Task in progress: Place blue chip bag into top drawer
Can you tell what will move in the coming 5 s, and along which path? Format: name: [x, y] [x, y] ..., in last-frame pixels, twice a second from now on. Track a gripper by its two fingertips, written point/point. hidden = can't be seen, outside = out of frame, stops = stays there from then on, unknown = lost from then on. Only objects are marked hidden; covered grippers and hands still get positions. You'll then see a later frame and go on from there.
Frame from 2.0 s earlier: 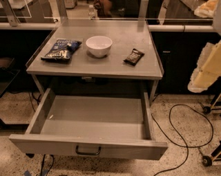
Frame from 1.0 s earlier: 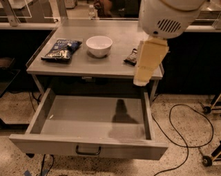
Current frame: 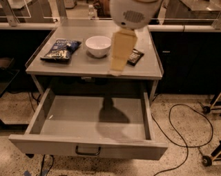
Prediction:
robot gripper with yellow fingers: [115, 74]/[121, 11] [108, 71]/[112, 12] [101, 65]/[103, 13] [95, 58]/[95, 14] [92, 55]/[91, 14] [83, 52]/[83, 16] [71, 49]/[72, 19] [70, 49]/[72, 19] [68, 49]/[72, 20] [60, 50]/[66, 22] [55, 53]/[61, 25]

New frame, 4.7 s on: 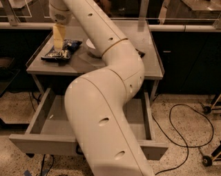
blue chip bag: [62, 50] [62, 50] [62, 50] [62, 50] [62, 50] [62, 50] [63, 47] [63, 46] [62, 45] [61, 42] [59, 39]
robot gripper with yellow fingers: [58, 50]/[64, 22] [54, 54]/[61, 26] [54, 58]/[61, 31] [56, 60]/[62, 32] [58, 61]/[63, 34] [59, 58]/[62, 42] [60, 53]/[62, 47] [61, 52]/[62, 48] [60, 48]/[61, 45] [58, 42]/[59, 39] [55, 33]/[57, 31]

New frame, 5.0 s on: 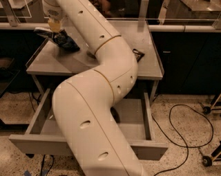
blue chip bag: [59, 39] [59, 38] [59, 34] [59, 31] [59, 33] [64, 33] [72, 47] [74, 48] [80, 52] [85, 57] [91, 63]
robot gripper with yellow fingers: [55, 33]/[57, 31] [55, 32]/[57, 29] [56, 27]/[58, 25] [57, 23]/[60, 21] [59, 24]/[61, 22] [63, 24]/[66, 21] [69, 36]/[73, 34] [71, 37]/[74, 35] [77, 42]/[80, 39] [82, 47]/[85, 44] [87, 52]/[91, 50]

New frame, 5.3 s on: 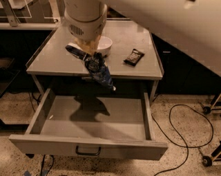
blue chip bag: [94, 67] [99, 74] [103, 81] [106, 89] [108, 96] [109, 102] [106, 106] [106, 108] [109, 106] [113, 105] [115, 108]
robot gripper with yellow fingers: [91, 55]/[94, 53] [95, 64]/[98, 61] [99, 72]/[103, 70] [103, 80]/[106, 78] [105, 88]/[108, 86] [105, 94]/[108, 92] [103, 98]/[106, 95] [102, 100]/[105, 98] [107, 99]/[110, 96] [111, 97]/[114, 95] [112, 100]/[115, 98]

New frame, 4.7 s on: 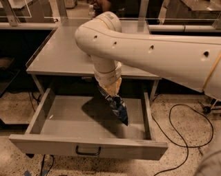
blue chip bag: [115, 104] [114, 111] [113, 119] [114, 124] [113, 125] [112, 126] [112, 126] [113, 127] [112, 129] stops
robot gripper with yellow fingers: [113, 97]/[116, 95] [110, 104]/[114, 101] [107, 115]/[110, 113] [104, 124]/[108, 121] [104, 126]/[107, 123] [103, 129]/[107, 126] [103, 130]/[107, 127] [93, 136]/[115, 118] [86, 139]/[124, 110] [86, 139]/[125, 110] [90, 136]/[131, 106]

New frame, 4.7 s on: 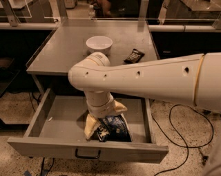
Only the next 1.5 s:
robot gripper with yellow fingers: [87, 139]/[127, 110] [91, 135]/[133, 104] [109, 129]/[156, 102] [134, 122]/[186, 101]

